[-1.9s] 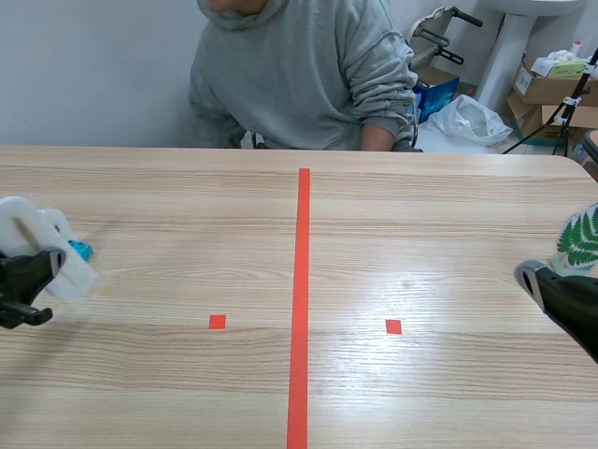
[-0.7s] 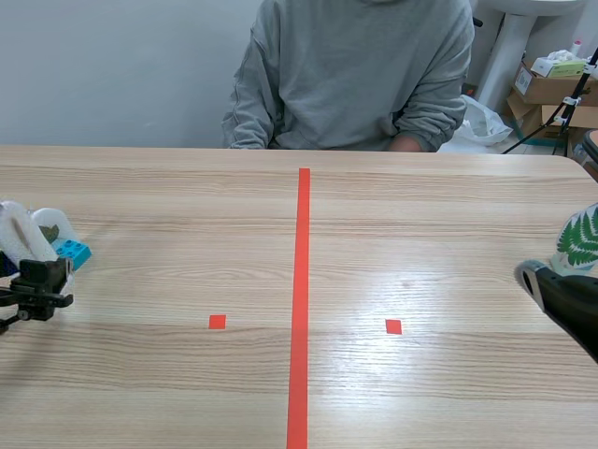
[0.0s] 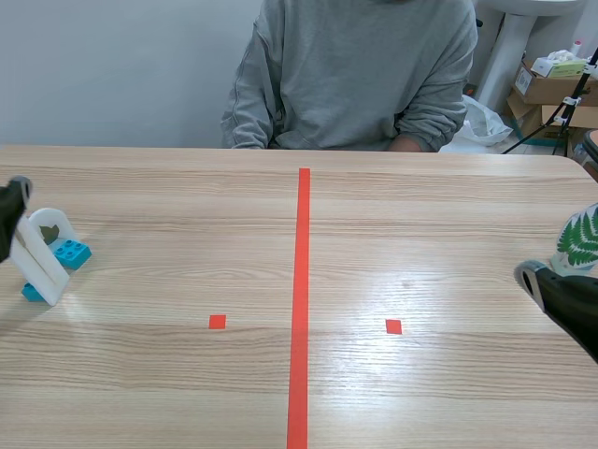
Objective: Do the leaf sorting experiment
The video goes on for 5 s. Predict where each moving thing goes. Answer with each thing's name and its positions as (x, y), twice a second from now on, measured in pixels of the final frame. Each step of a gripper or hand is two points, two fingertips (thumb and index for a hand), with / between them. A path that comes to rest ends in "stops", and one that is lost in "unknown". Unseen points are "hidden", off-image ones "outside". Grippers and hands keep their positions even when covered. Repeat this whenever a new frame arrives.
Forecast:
white card with round leaf on yellow brick: hidden hidden hidden hidden hidden (301, 177) (303, 226) (304, 246) stops
hand on the left: outside outside outside outside (250, 164)/(240, 173) (306, 153)/(304, 166) (308, 199)/(305, 219) (328, 145)/(330, 154) outside outside outside
robot's left gripper: outside/(26, 187) outside/(88, 211) (57, 229)/(141, 300) (74, 270)/(158, 329) (68, 265)/(155, 318) stops
robot's right gripper: (531, 267)/outside (531, 266)/outside (539, 275)/outside (550, 296)/outside (544, 298)/outside (544, 299)/outside (541, 300)/outside (479, 326)/(543, 266) stops

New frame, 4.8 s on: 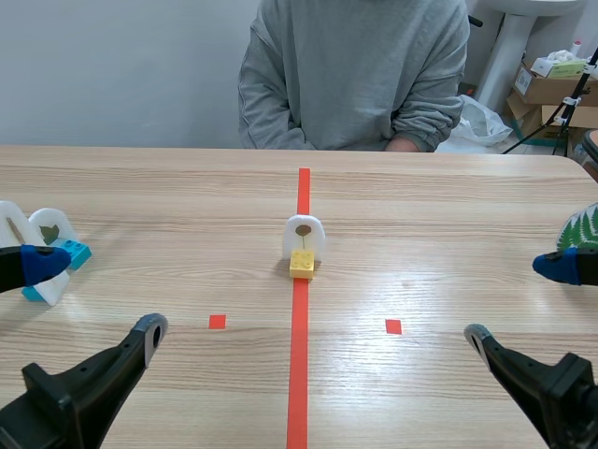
robot's left gripper: (68, 266)/(155, 320) (69, 270)/(155, 324) (70, 276)/(155, 330) (71, 263)/(157, 316) (132, 249)/(197, 303) (237, 233)/(284, 281) (290, 214)/(330, 258) (307, 204)/(347, 247) (277, 209)/(311, 255) (297, 224)/(311, 243) (310, 227)/(311, 227)

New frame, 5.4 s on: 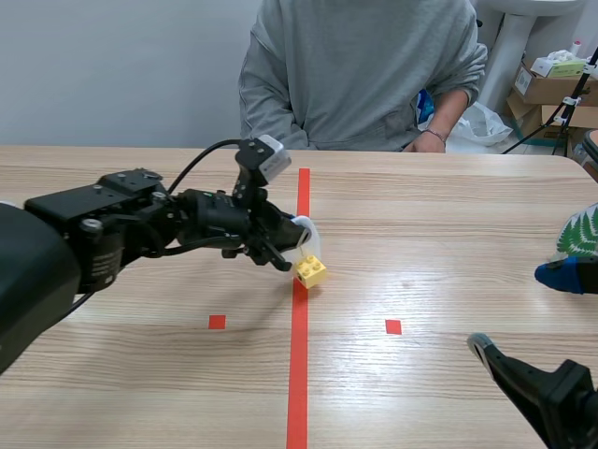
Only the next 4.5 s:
white card with long thin leaf on blue brick: (31, 254) (31, 254) (6, 262) (7, 264) (5, 269) (5, 269) (5, 269) hidden hidden hidden
white card with round leaf on yellow brick: (304, 251) (191, 255) (105, 256) (107, 249) stops
hand on the left: outside outside (234, 25)/(224, 36) (170, 41)/(161, 56) (93, 106)/(95, 119) (135, 143)/(137, 157) (174, 174)/(176, 188) (200, 181)/(203, 195) (246, 181)/(246, 195) (279, 180)/(278, 194)
hand on the right: (403, 152)/(409, 168) (390, 149)/(394, 164) (278, 51)/(273, 57) (262, 54)/(268, 61) (267, 14)/(260, 29) (264, 28)/(255, 38) (264, 44)/(254, 51) (278, 74)/(269, 84) (343, 117)/(334, 132) (387, 166)/(385, 178)
robot's left gripper: (301, 233)/(302, 233) (183, 239)/(184, 239) (94, 240)/(94, 240) (100, 234)/(100, 234) (91, 240)/(123, 247) (96, 219)/(128, 228) (84, 195)/(122, 209) (134, 176)/(195, 205) (127, 254)/(182, 284) (121, 272)/(175, 301)

